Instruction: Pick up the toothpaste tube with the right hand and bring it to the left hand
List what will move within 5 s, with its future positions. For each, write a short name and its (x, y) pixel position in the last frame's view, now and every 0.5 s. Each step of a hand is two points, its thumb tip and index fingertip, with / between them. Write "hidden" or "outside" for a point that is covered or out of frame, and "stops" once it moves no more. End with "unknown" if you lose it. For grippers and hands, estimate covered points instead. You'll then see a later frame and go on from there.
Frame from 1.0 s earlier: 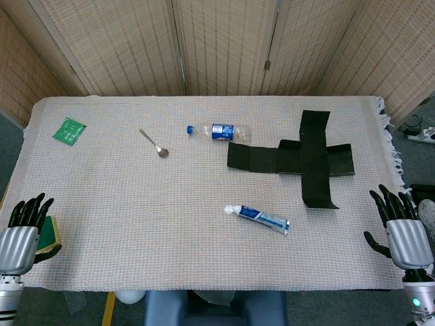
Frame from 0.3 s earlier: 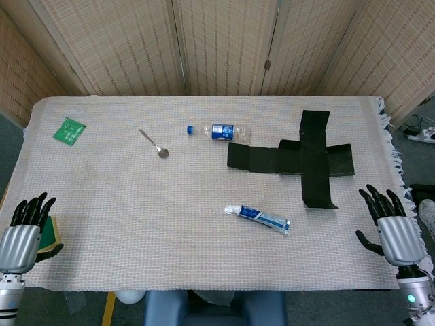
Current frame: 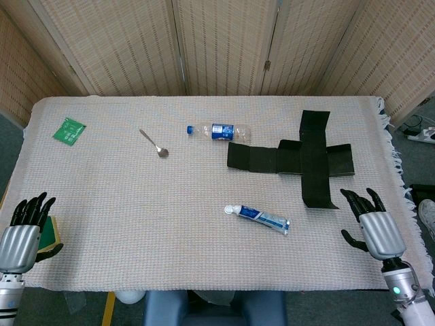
blue and white toothpaste tube: (260, 217) (260, 217) (260, 217) (258, 221) (258, 223) (258, 223) (257, 223) (255, 223) (241, 221) (210, 216) (189, 220)
left robot hand: (63, 244)/(55, 198) (59, 247)/(51, 200) (56, 249)/(47, 202) (56, 250)/(46, 203) (57, 250)/(48, 203) (58, 251)/(48, 204) (58, 252)/(47, 205) (61, 250)/(52, 203) (79, 240)/(74, 193) (116, 228)/(119, 180) (146, 229)/(154, 182)
right robot hand: (342, 230)/(341, 190) (295, 225)/(283, 187) (262, 228)/(246, 194) (247, 237)/(229, 206) (254, 233)/(236, 203) (261, 230)/(248, 207) (260, 231)/(251, 216) (257, 229)/(252, 217) (243, 226)/(239, 215) (215, 224)/(213, 211) (195, 228)/(194, 215)

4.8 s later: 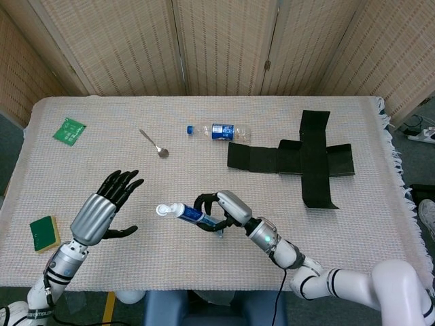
blue and white toothpaste tube: (192, 216) (185, 226) (188, 228) (191, 230) (194, 230) (182, 232) (175, 232) (170, 231) (170, 232) (177, 231) (200, 222)
left robot hand: (137, 227)/(143, 180) (161, 232)/(169, 184) (166, 230)/(175, 184) (165, 228)/(175, 183) (161, 224)/(168, 179) (168, 239)/(170, 180) (174, 236)/(185, 186) (181, 238)/(192, 188) (183, 241)/(192, 190) (183, 240)/(191, 191) (159, 223)/(163, 177)
right robot hand: (198, 224)/(197, 211) (190, 234)/(188, 220) (192, 236)/(192, 223) (196, 237)/(194, 224) (198, 237)/(196, 224) (186, 240)/(184, 226) (178, 239)/(176, 225) (175, 240)/(170, 224) (175, 242)/(169, 225) (178, 238)/(176, 224) (199, 229)/(197, 216)

